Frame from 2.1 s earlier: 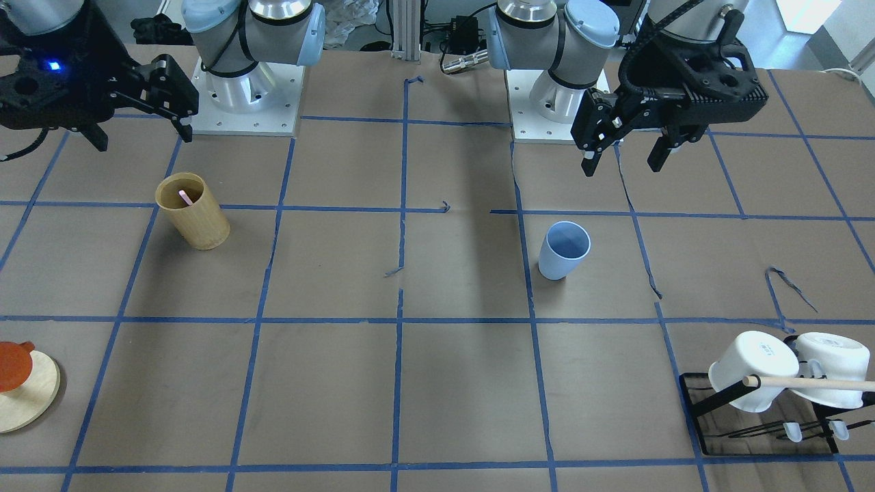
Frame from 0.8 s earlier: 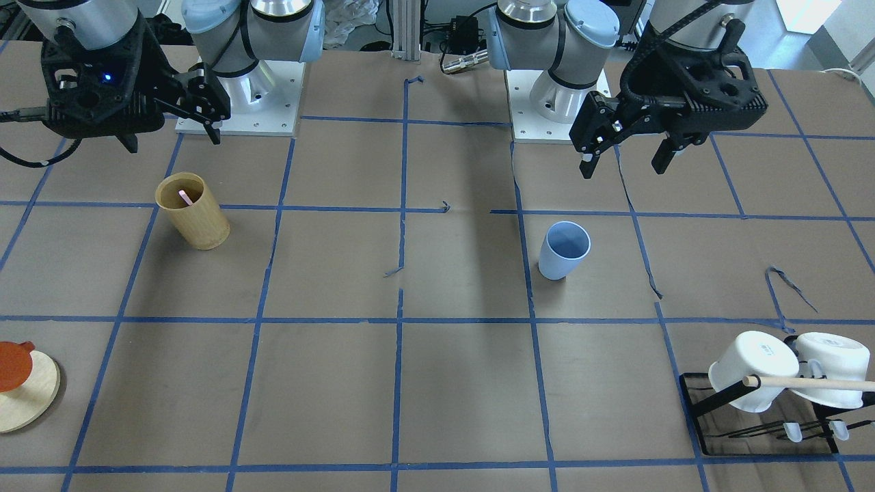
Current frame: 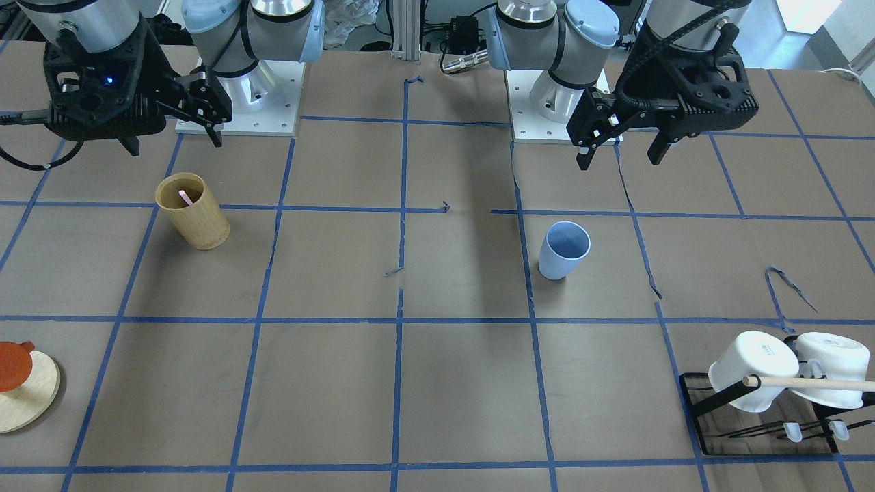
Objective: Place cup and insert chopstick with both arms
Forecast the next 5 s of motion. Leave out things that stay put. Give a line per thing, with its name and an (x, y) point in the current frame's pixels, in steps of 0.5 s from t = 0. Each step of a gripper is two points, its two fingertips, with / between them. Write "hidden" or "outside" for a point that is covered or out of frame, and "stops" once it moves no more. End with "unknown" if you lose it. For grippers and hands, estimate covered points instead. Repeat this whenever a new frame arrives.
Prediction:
light blue cup: (563, 250) (563, 250) (563, 250) (563, 250) (563, 250) (563, 250) (563, 250) (563, 250) (560, 250) (513, 266) (463, 285)
robot's left gripper: (648, 163)/(584, 168) (657, 170)/(595, 176) (652, 206)/(597, 209) (628, 218)/(579, 222) (620, 221)/(573, 225) (608, 230)/(564, 234) (603, 238)/(563, 243) (594, 244)/(565, 249) (578, 251)/(575, 251) (550, 257)/(548, 257) (479, 282)/(477, 282)

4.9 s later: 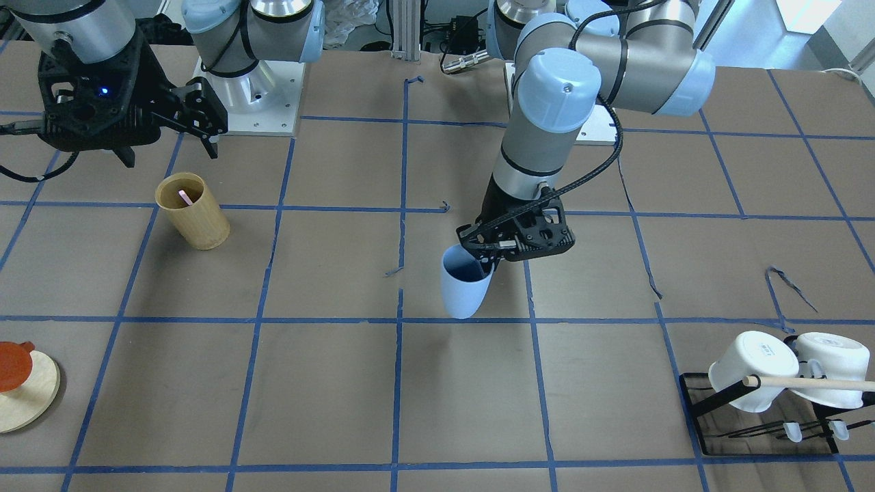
light blue cup: (466, 282) (444, 306) (422, 330) (405, 350) stops
robot's left gripper: (489, 275)/(486, 276) (433, 316)/(430, 316) (423, 332)/(420, 332) (428, 343)/(411, 347) (474, 334)/(417, 345) (577, 290)/(514, 296) (679, 223)/(614, 225) (693, 181)/(631, 189) (671, 171)/(610, 181) (664, 169)/(603, 179) (658, 173)/(598, 183)
robot's right gripper: (205, 154)/(124, 160) (186, 159)/(104, 163) (177, 161)/(95, 163) (178, 161)/(96, 163) (180, 161)/(100, 163) (183, 169)/(104, 171) (193, 171)/(123, 172) (192, 178)/(128, 177) (200, 192)/(142, 191) (197, 198)/(153, 197) (190, 199)/(161, 199)

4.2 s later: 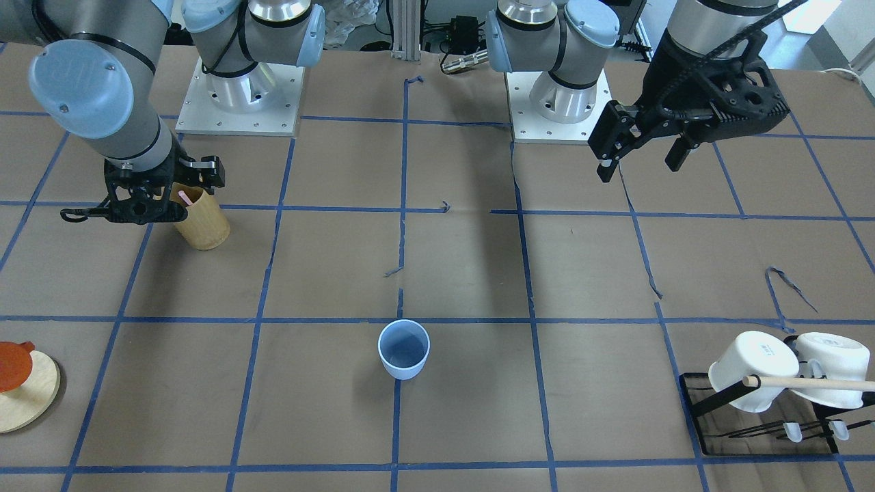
pink chopstick: (197, 215) (197, 215) (197, 215) (197, 215) (192, 210) (187, 204) (180, 198) (162, 178) (233, 236) (302, 278) (350, 294)
robot's right gripper: (201, 196)/(146, 195) (193, 198)/(159, 197) (189, 200)/(164, 200) (188, 204)/(164, 203) (175, 205)/(167, 204) (170, 203)/(163, 203) (146, 185)/(139, 185) (133, 158)/(125, 158) (188, 206)/(180, 206) (320, 269)/(311, 270) (391, 301)/(383, 302)

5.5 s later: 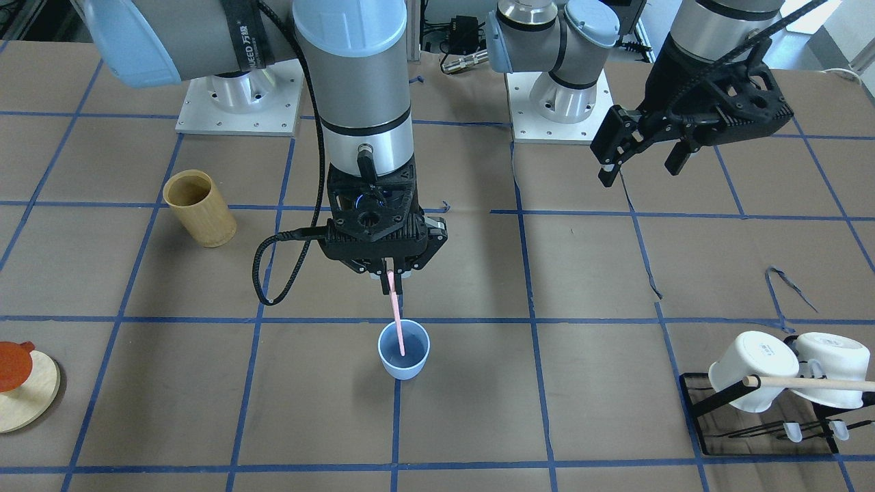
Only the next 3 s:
pink chopstick: (396, 310) (391, 315) (386, 320) stops
robot's right gripper: (393, 296)/(385, 296) (390, 289)/(382, 289) (405, 289)/(369, 289) (360, 263)/(282, 258) (267, 207)/(187, 205) (253, 161)/(178, 161) (245, 148)/(171, 147)

